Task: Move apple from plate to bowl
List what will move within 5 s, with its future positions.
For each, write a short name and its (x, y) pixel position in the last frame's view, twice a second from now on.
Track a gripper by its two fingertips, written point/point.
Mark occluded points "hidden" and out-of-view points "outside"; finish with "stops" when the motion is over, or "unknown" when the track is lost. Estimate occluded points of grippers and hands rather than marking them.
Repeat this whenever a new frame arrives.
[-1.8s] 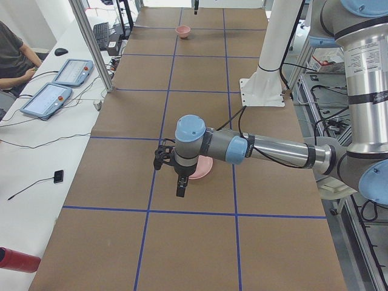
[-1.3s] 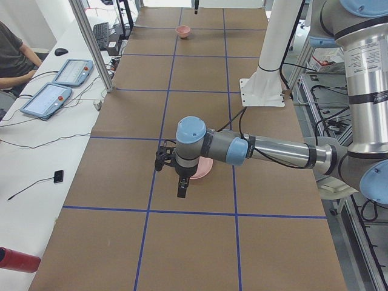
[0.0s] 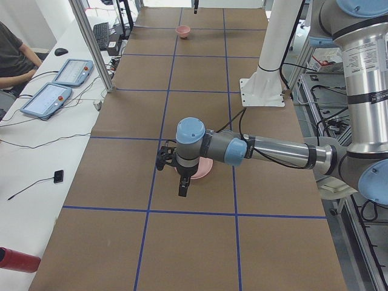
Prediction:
small pink bowl: (183, 32) (183, 32) (183, 32) (183, 32) (183, 32) (183, 32) (182, 32) (180, 35) (177, 39) (174, 60) (173, 75)
robot's left gripper: (183, 195)/(188, 175) (183, 195)/(188, 175) (183, 194)/(187, 174) (181, 191)/(186, 172) (183, 187)/(188, 167) stops
robot's right gripper: (196, 15)/(196, 11) (195, 16)/(196, 12) (190, 20)/(190, 15) (187, 23)/(187, 18) (185, 28)/(185, 23) (185, 30)/(185, 25) (186, 31)/(186, 29) (182, 30)/(182, 29) (178, 39)/(179, 39) (179, 66)/(179, 66) (177, 76)/(178, 76)

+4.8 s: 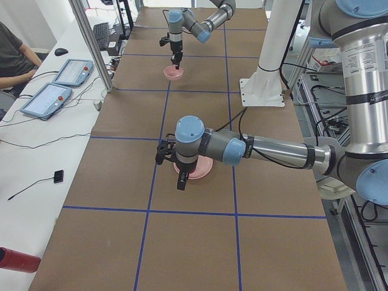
small pink bowl: (173, 73) (173, 80) (173, 85) stops
red apple: (189, 165) (189, 165) (189, 165) (189, 165) (189, 165) (189, 165) (189, 165) (190, 165) (190, 162) (184, 124) (177, 86)
robot's left gripper: (182, 187)/(187, 168) (182, 187)/(187, 168) (181, 185)/(187, 166) (184, 176)/(187, 159) (187, 163)/(190, 148) (187, 168)/(191, 154) (186, 171)/(188, 156) (186, 175)/(188, 161) (190, 168)/(192, 156) (185, 128)/(185, 116) (178, 88)/(177, 79)
robot's right gripper: (177, 74)/(178, 74) (177, 80)/(178, 79) (174, 81)/(177, 78) (174, 55)/(180, 51) (189, 30)/(191, 25) (190, 25)/(191, 20) stops

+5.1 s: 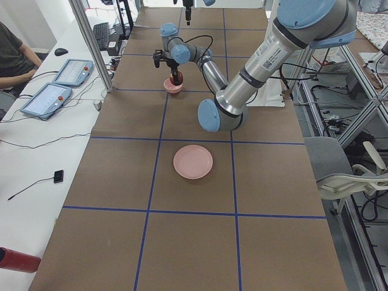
robot's left gripper: (176, 85)/(175, 76) (175, 86)/(174, 78) (174, 86)/(174, 78) (175, 85)/(175, 75) (185, 102)/(188, 91) (180, 143)/(187, 130) (175, 160)/(184, 146) (175, 160)/(183, 145) (175, 161)/(183, 146) (174, 158)/(182, 143) (174, 157)/(182, 142)
robot's right gripper: (189, 27)/(190, 22) (187, 29)/(188, 25) (187, 30)/(188, 25) (187, 30)/(188, 25) (186, 26)/(186, 21) (188, 16)/(187, 11) (190, 14)/(190, 9) stops

